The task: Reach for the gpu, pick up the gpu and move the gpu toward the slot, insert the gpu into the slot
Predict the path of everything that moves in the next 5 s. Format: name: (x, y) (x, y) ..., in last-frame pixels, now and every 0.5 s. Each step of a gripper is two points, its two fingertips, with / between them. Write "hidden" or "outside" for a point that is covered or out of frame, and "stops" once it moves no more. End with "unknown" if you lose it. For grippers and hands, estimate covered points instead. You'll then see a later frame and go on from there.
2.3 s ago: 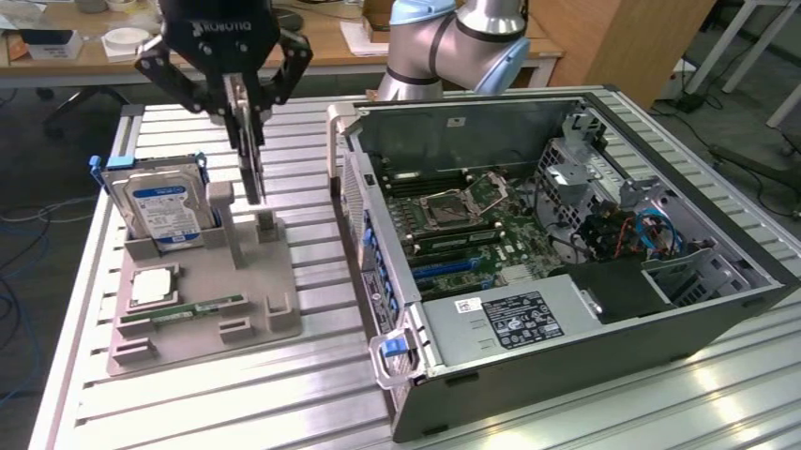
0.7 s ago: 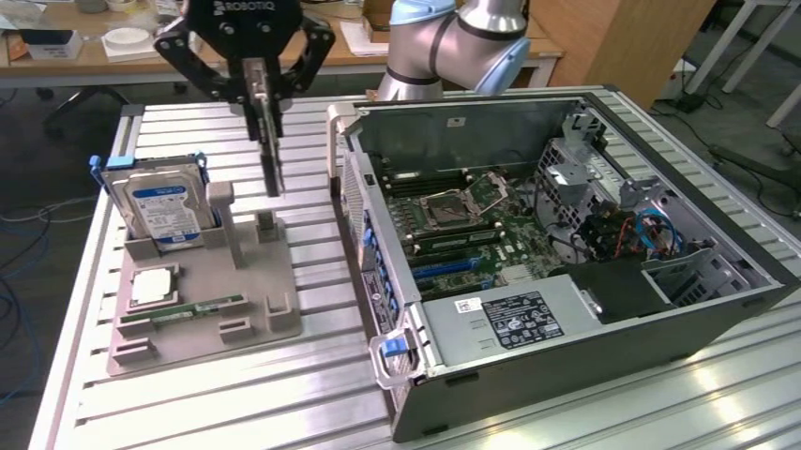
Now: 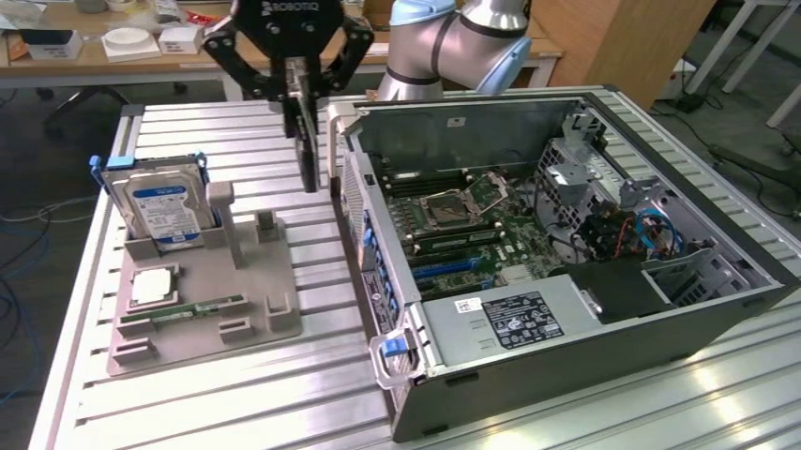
graphics card: (305, 130) (334, 128) (358, 126) (376, 127) (395, 128) (413, 128) (432, 129) (450, 128) (468, 128) (484, 126) (505, 125)
gripper: (309, 135)/(292, 138) (333, 134)/(316, 136) (356, 132)/(339, 134) (378, 131)/(362, 133) (398, 130)/(382, 132) (411, 131)/(396, 133) (428, 131)/(413, 132) (447, 131)/(433, 132) (466, 130)/(452, 132) (484, 129)/(471, 131) (502, 127)/(489, 129)

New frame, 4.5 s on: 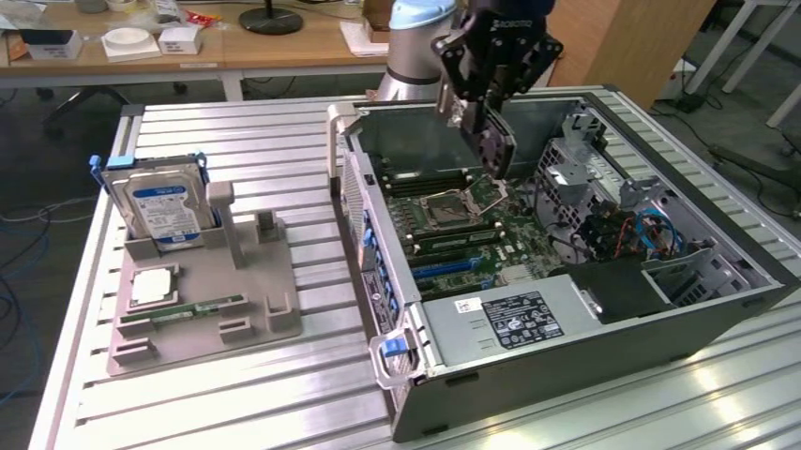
graphics card: (484, 126) (505, 125) (522, 124) (537, 122) (544, 122) (546, 122) (545, 122) stops
gripper: (484, 129)/(471, 131) (502, 127)/(489, 129) (519, 125)/(507, 127) (536, 123)/(524, 125) (548, 122)/(536, 123) stops

